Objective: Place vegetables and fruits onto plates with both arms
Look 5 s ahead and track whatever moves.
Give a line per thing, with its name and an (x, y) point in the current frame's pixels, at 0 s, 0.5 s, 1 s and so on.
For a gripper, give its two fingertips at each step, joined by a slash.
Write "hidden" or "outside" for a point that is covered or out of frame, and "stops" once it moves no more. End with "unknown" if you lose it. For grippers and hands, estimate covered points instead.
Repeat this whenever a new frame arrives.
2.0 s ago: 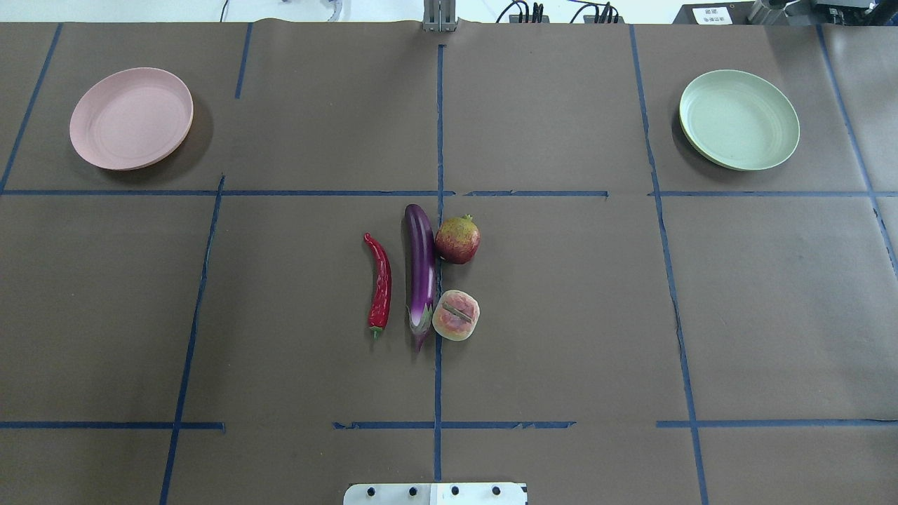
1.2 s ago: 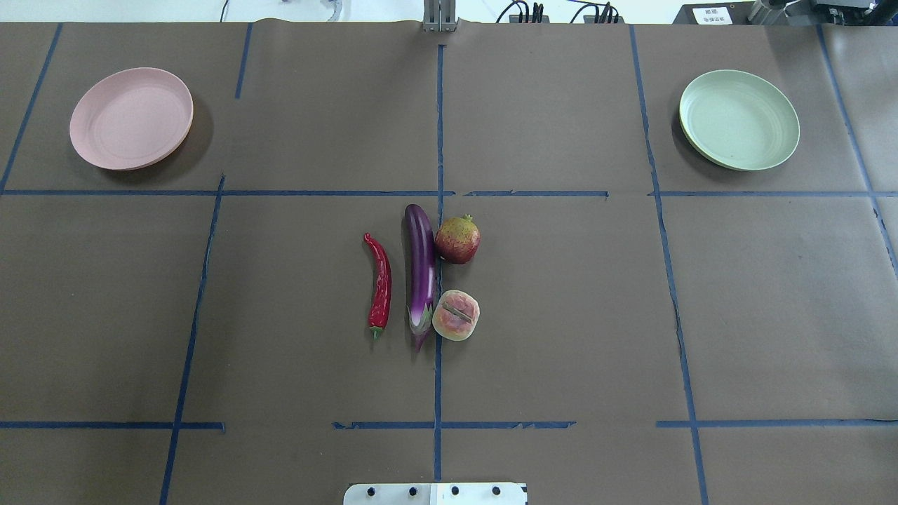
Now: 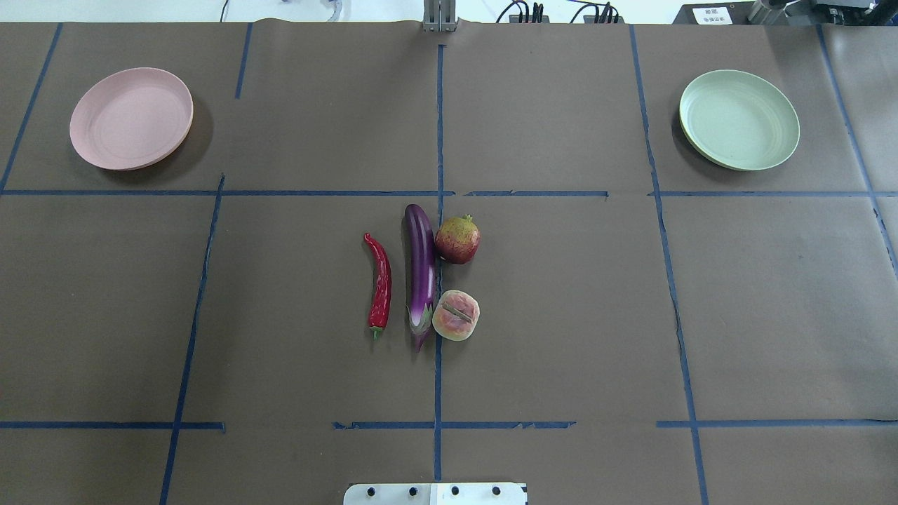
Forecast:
pale pink peach: (456, 316) (456, 316) (456, 316) (456, 316) (456, 316) (456, 316) (456, 316) (456, 316) (456, 316) (454, 316) (478, 307)
robot's right gripper: outside outside (896, 242)/outside (744, 210)/(796, 207) (574, 230)/(631, 236) (480, 281)/(538, 294) (437, 286)/(493, 304) (432, 294)/(483, 314) (437, 300)/(487, 320) (430, 305)/(478, 325) (454, 296)/(491, 315)

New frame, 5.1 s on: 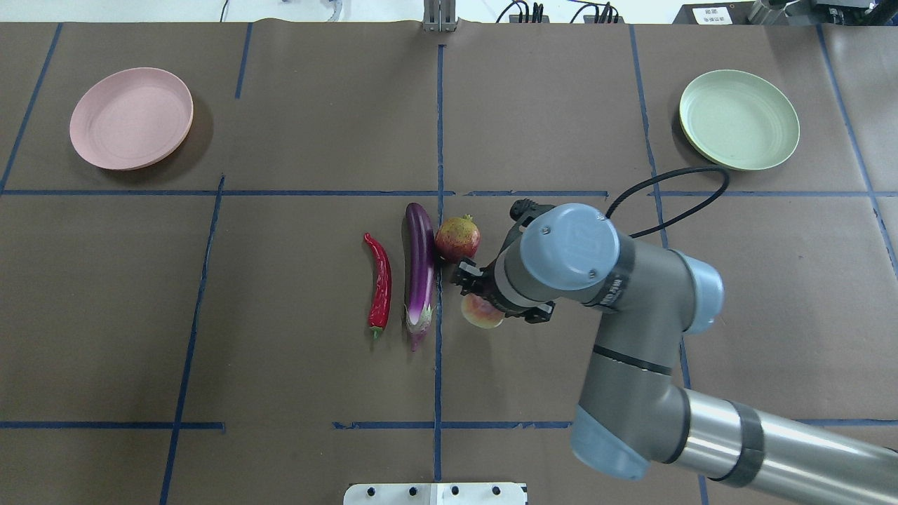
pale pink peach: (484, 304) (598, 235) (711, 166) (754, 136) (762, 126) (767, 123) (762, 132) (754, 131) (755, 132) (755, 132) hidden
purple eggplant: (420, 274) (420, 274) (420, 274) (420, 274) (420, 274) (420, 274) (420, 274) (420, 273) (422, 272) (361, 221) (261, 164)
robot's left gripper: outside outside outside (1, 214)/(37, 224) (186, 214)/(227, 220) (337, 263)/(386, 273) (393, 285)/(443, 298) (405, 288)/(450, 299) (410, 292)/(440, 298) (375, 246)/(392, 249) (255, 177)/(272, 177)
robot's right gripper: (466, 292)/(504, 310) (567, 240)/(608, 252) (690, 163)/(732, 166) (750, 123)/(791, 119) (749, 119)/(788, 115) (744, 123)/(782, 120) (731, 114)/(779, 111) (729, 109)/(776, 108) (728, 106)/(775, 105) (724, 107)/(772, 107) (649, 127)/(698, 137)

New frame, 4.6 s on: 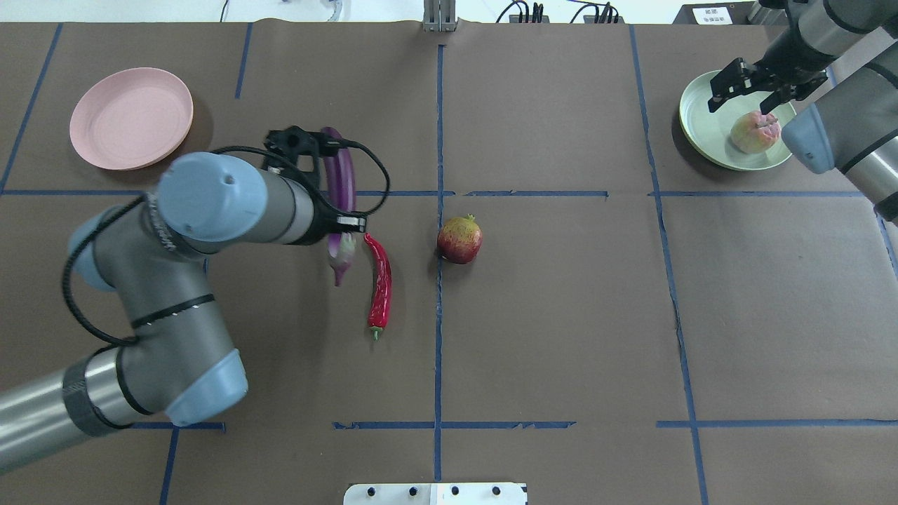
purple eggplant: (340, 203) (229, 147) (136, 100) (119, 93) (135, 101) stops
red pomegranate: (460, 240) (460, 240) (460, 240) (460, 240) (460, 240) (460, 240) (460, 240) (460, 240) (460, 240) (460, 238) (488, 215)
robot's left gripper: (340, 225)/(356, 226) (223, 162)/(240, 162) (123, 117)/(141, 120) (106, 105)/(124, 109) (95, 93)/(144, 102) (75, 82)/(125, 85) (47, 91)/(96, 90) (47, 92)/(95, 91) (90, 97)/(138, 89) (210, 176)/(257, 168) (307, 250)/(356, 251)
robot's right gripper: (710, 110)/(758, 111) (618, 142)/(668, 155) (536, 199)/(587, 216) (501, 226)/(553, 243) (482, 238)/(533, 256) (461, 236)/(512, 256) (427, 220)/(476, 242) (435, 227)/(483, 247) (439, 229)/(486, 247) (437, 228)/(481, 246) (458, 206)/(496, 222)

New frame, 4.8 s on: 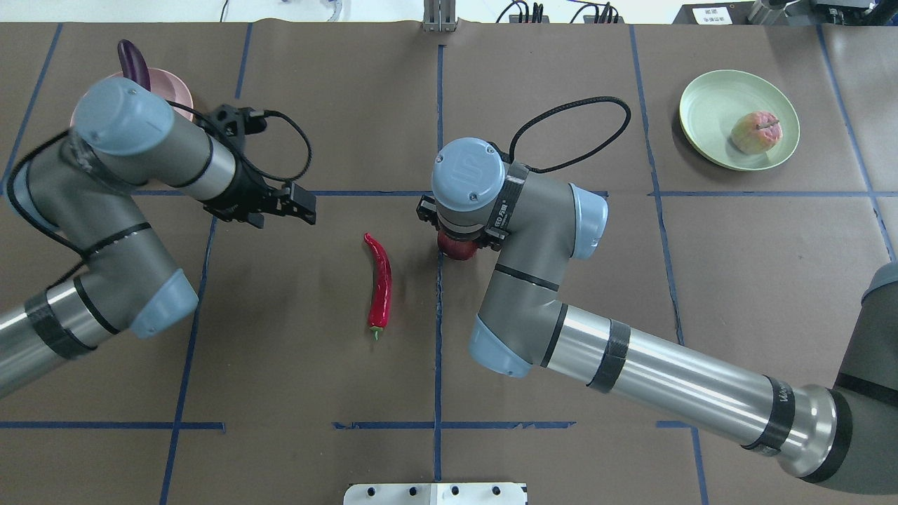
red pomegranate: (459, 237) (531, 184) (603, 132) (671, 93) (729, 94) stops
red chili pepper: (380, 285) (383, 284) (387, 283) (384, 269) (363, 206) (291, 145) (172, 88) (86, 89) (102, 120) (109, 126) (111, 128)
robot's left gripper: (268, 225)/(316, 222) (350, 283)/(401, 288) (371, 309)/(410, 316) (381, 293)/(394, 295) (362, 236)/(377, 237) (295, 165)/(310, 166) (158, 112)/(173, 114) (79, 114)/(93, 117) (71, 124)/(90, 128) (47, 109)/(96, 116) outside/(42, 144)
robot's right gripper: (444, 226)/(481, 241) (503, 161)/(541, 175) (588, 111)/(629, 119) (650, 89)/(692, 92) (708, 93)/(750, 94) (709, 93)/(759, 94) (698, 80)/(748, 86) (690, 84)/(741, 94) (678, 84)/(728, 97) (716, 118)/(767, 131) (805, 177)/(865, 188)

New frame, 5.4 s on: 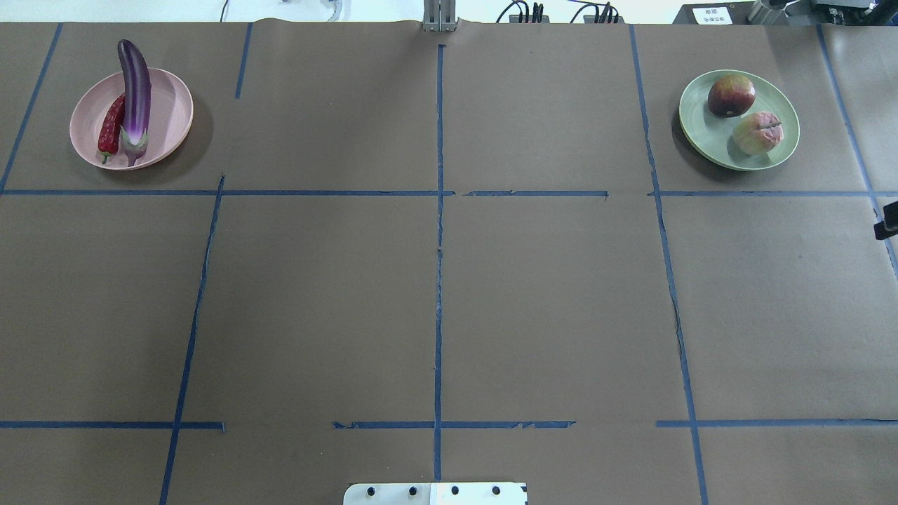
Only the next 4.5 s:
robot's right gripper: (877, 233)/outside outside outside outside outside outside outside outside outside outside

